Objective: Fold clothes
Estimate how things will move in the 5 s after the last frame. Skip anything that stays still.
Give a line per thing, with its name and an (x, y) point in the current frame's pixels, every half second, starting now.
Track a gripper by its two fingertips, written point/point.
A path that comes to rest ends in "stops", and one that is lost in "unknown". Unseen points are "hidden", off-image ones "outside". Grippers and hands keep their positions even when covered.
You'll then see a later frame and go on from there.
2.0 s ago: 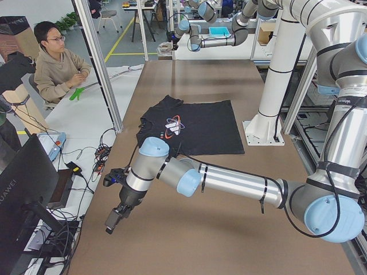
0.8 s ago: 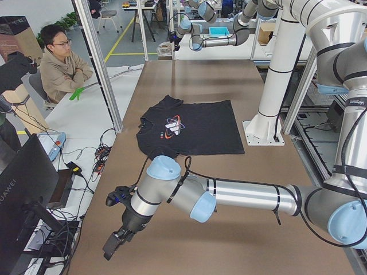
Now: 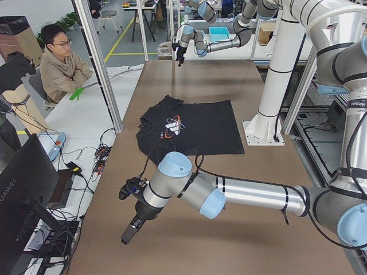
left gripper: (122, 241)/(126, 244) (127, 236)/(131, 239) (129, 234)/(133, 236) (129, 232)/(133, 235) (129, 230)/(133, 233) (129, 230)/(133, 232) stops
right gripper: (178, 66)/(181, 66) (175, 79)/(177, 79) (173, 85)/(174, 85) (170, 91)/(172, 91) (168, 96)/(171, 96) (168, 97)/(170, 97) (168, 97)/(170, 97) (169, 99)/(170, 99) (169, 103)/(170, 103) (169, 106)/(170, 106) (171, 109)/(173, 109)

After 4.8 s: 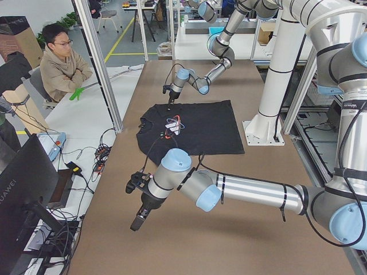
left gripper: (131, 229)/(135, 231) (132, 228)/(135, 230) (132, 226)/(136, 229) (139, 195)/(143, 197) (148, 169)/(152, 171) (155, 165)/(159, 168) (158, 167)/(162, 170) (160, 155)/(163, 157) (161, 143)/(163, 144) (162, 132)/(164, 133) (161, 130)/(163, 131)
right gripper: (169, 109)/(170, 109) (176, 109)/(178, 109) (184, 109)/(186, 109) (186, 106)/(188, 106) (186, 104)/(188, 104) (185, 104)/(187, 104) stops

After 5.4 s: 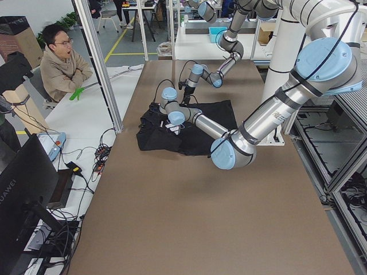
left gripper: (160, 128)/(162, 129) (163, 130)/(166, 131) (167, 133)/(170, 134) (171, 135)/(174, 136) (181, 135)/(185, 136) (190, 135)/(193, 136) (191, 136)/(194, 137) (191, 136)/(195, 137) (193, 137)/(197, 138) (202, 140)/(205, 141) (231, 145)/(234, 146)
right gripper: (183, 107)/(186, 107) (184, 105)/(186, 106) (184, 104)/(187, 105) (187, 103)/(189, 103) (204, 101)/(206, 101) (219, 99)/(221, 100) (222, 100)/(225, 100) (226, 100)/(228, 101) (229, 101)/(231, 101) stops

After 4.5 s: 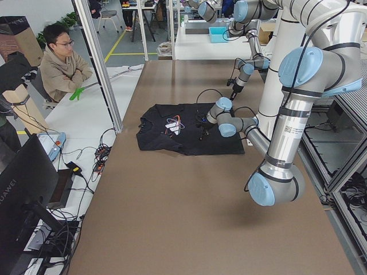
black T-shirt: (190, 128) (190, 128) (190, 128) (190, 128) (190, 128) (190, 128) (191, 129) (191, 129) (184, 129) (178, 129) (172, 129)
left gripper: (200, 139)/(203, 140) (228, 145)/(231, 146) (242, 149)/(244, 150) (243, 151)/(246, 153) (244, 152)/(246, 153) (244, 152)/(246, 153) (243, 149)/(245, 150) (242, 145)/(243, 145) (219, 138)/(221, 139) (198, 136)/(200, 136) (179, 137)/(181, 137)
right gripper: (229, 101)/(232, 101) (230, 101)/(231, 101) (230, 101)/(231, 101) (230, 101)/(231, 101) (230, 101)/(231, 101) (230, 101)/(231, 101) (230, 100)/(232, 100) (231, 98)/(232, 98) (219, 95)/(220, 96) (202, 92)/(204, 92) (183, 88)/(184, 88)

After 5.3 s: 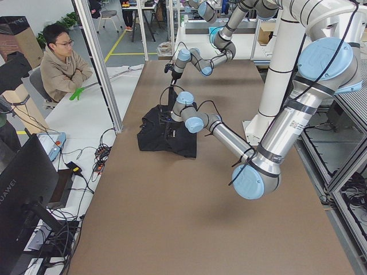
black T-shirt: (169, 129) (167, 129) (166, 129) (165, 129) (165, 129) (165, 129) (165, 129) (165, 129) (170, 128) (179, 125) (187, 123)
left gripper: (168, 137)/(170, 138) (160, 144)/(162, 144) (153, 150)/(154, 150) (149, 152)/(152, 153) (149, 152)/(152, 153) (149, 152)/(152, 153) (149, 150)/(153, 151) (149, 146)/(153, 148) (150, 145)/(154, 146) (150, 145)/(154, 146) (153, 144)/(157, 146)
right gripper: (171, 86)/(173, 86) (166, 91)/(168, 91) (161, 95)/(163, 96) (164, 98)/(166, 99) (173, 100)/(175, 100) (182, 101)/(184, 102) (186, 103)/(188, 103) (189, 104)/(191, 104) (198, 102)/(199, 103) (212, 99)/(213, 99) (221, 97)/(223, 97)

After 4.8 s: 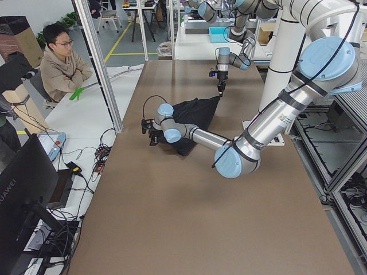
black T-shirt: (185, 123) (190, 123) (195, 124) (196, 124) (196, 124) (196, 124) (190, 126) (183, 128) (178, 130) (176, 131) (173, 132)
left gripper: (150, 145)/(154, 146) (159, 143)/(163, 145) (168, 142)/(172, 143) (174, 145)/(178, 146) (180, 149)/(183, 150) (187, 154)/(188, 154) (171, 147)/(173, 147) (154, 139)/(156, 140) (142, 133)/(144, 134) (140, 133)/(142, 134) (138, 133)/(141, 134)
right gripper: (220, 96)/(221, 96) (223, 99)/(226, 99) (227, 103)/(230, 101) (223, 103)/(227, 102) (219, 104)/(221, 104) (214, 104)/(216, 105) (212, 106)/(214, 107) (210, 108)/(212, 109) (208, 110)/(211, 111) (207, 112)/(209, 112) (205, 114)/(208, 114)

